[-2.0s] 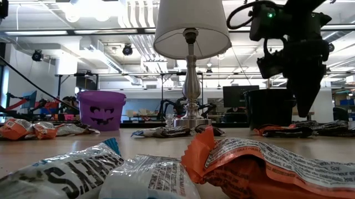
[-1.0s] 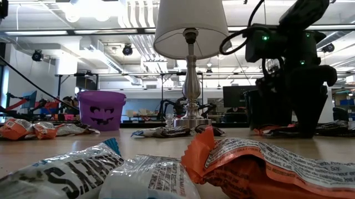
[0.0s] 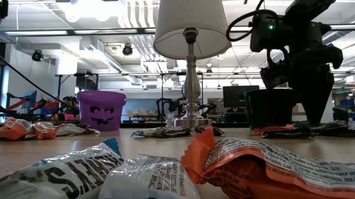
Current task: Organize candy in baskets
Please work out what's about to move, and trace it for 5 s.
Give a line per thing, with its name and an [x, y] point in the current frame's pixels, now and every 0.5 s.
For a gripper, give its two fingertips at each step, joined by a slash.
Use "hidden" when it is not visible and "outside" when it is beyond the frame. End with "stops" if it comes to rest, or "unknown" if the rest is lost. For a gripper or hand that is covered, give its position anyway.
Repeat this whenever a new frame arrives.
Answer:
dark brown candy bar: [287, 133] [287, 133] [287, 133] [287, 131] [290, 108] [225, 50] [162, 19] [128, 10] [114, 5] [111, 2] [110, 1]
robot's left gripper: outside outside outside outside outside [59, 1]/outside outside outside outside outside [105, 1]/outside
robot's right gripper: [316, 126]/[316, 127] [308, 124]/[307, 128] [299, 129]/[296, 133] [300, 142]/[299, 142] [301, 112]/[301, 112] [232, 56]/[232, 56] [164, 31]/[164, 31] [133, 16]/[133, 16] [121, 13]/[121, 13] [117, 7]/[118, 7] [118, 8]/[119, 8]

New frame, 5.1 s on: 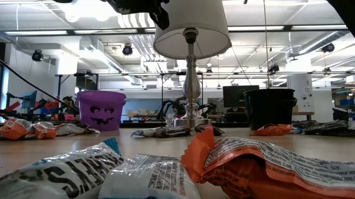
dark brown candy bar: [110, 1] [109, 1] [100, 15] [88, 29] [84, 41] [98, 59] hidden hidden hidden hidden hidden
robot's left gripper: [106, 0]/outside outside outside [83, 25]/[83, 25] [83, 31]/[83, 31] [98, 62]/[99, 62] [104, 74]/[105, 74] [102, 72]/[106, 71] [104, 55]/[107, 54] [105, 49]/[108, 48] [104, 50]/[107, 49]
robot's right gripper: [120, 10]/[120, 10] [119, 9]/[120, 9] [117, 3]/[121, 12] [129, 12]/[136, 26] [168, 29]/[174, 40] [191, 43]/[196, 50] [203, 48]/[206, 53] [215, 60]/[217, 62] [219, 95]/[222, 94] [199, 102]/[206, 104] [202, 108]/[209, 111]

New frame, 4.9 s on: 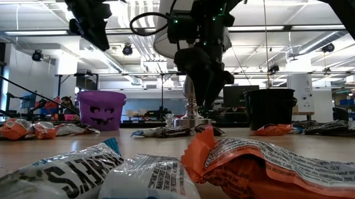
small dark wrapped candy: [210, 130] [210, 130] [212, 130] [212, 112] [177, 51] [155, 26] [147, 23] [143, 18] [141, 19] hidden hidden
robot's left gripper: [104, 50]/[107, 48] [104, 50]/[107, 49] [106, 49]/[109, 48] [109, 47]/[111, 45] [122, 27]/[123, 19] [128, 22]/[129, 10] [127, 21]/[128, 8] [124, 19]/[124, 6] [123, 17]/[122, 3] [118, 7]/outside outside
robot's right gripper: [200, 106]/[207, 108] [209, 126]/[215, 127] [213, 139]/[218, 140] [215, 125]/[215, 125] [178, 55]/[178, 56] [153, 27]/[153, 27] [146, 28]/[146, 29] [144, 21]/[144, 22] [143, 27]/[143, 28] [141, 18]/[141, 18] outside

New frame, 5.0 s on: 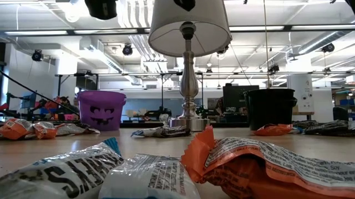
small dark wrapped candy: hidden hidden hidden [126, 4] [116, 23] [107, 47] [104, 65] hidden hidden hidden hidden
robot's left gripper: outside [132, 1]/outside outside outside [110, 17]/[110, 17] [109, 46]/[109, 46] [100, 65]/[100, 65] [97, 74]/[99, 73] [92, 70]/[97, 66] [84, 56]/[86, 49] [64, 54]/[64, 45]
robot's right gripper: outside outside outside outside outside/[172, 4] [209, 20]/[215, 32] [237, 68]/[241, 72] [240, 66]/[243, 71] [224, 73]/[225, 77] [171, 58]/[178, 67] [168, 61]/[177, 69]

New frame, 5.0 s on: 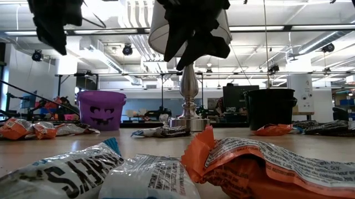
orange and white wrapped candy: [70, 130] [70, 130] [70, 130] [70, 130] [70, 130] [70, 130] [70, 127] [70, 124] [74, 111] [96, 61] [109, 26]
robot's left gripper: [64, 54]/[64, 45] [59, 67]/[59, 58] [75, 83]/[77, 77] [68, 95]/[71, 88] [75, 105]/[79, 99] [65, 121]/[70, 117] [65, 129]/[70, 127] [69, 123]/[70, 122] [77, 109]/[77, 109] [105, 54]/[105, 54] [105, 25]/[105, 25]
robot's right gripper: [168, 61]/[177, 69] [169, 57]/[179, 66] [170, 58]/[179, 67] [170, 58]/[179, 67] [170, 57]/[179, 66] [172, 55]/[180, 65] [172, 55]/[180, 65] [172, 55]/[180, 65] [171, 55]/[179, 64] [128, 14]/[136, 30] outside

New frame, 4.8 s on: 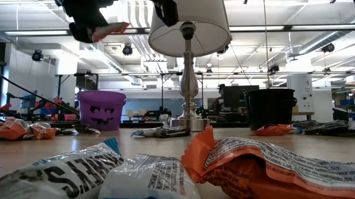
orange and white wrapped candy: [109, 31] [109, 19] [108, 7] [108, 3] [108, 3] [142, 28] [176, 53] [231, 59] [260, 42] [270, 42] [276, 49]
robot's left gripper: [106, 29]/[106, 29] [107, 8]/[107, 8] outside outside [109, 0]/[109, 0] outside outside outside outside [91, 23]/[89, 16] [90, 31]/[90, 25]
robot's right gripper: outside outside outside outside/[125, 4] outside outside [162, 41]/[162, 41] [232, 49]/[232, 49] [257, 31]/[257, 31] [273, 38]/[273, 38] [277, 45]/[277, 45]

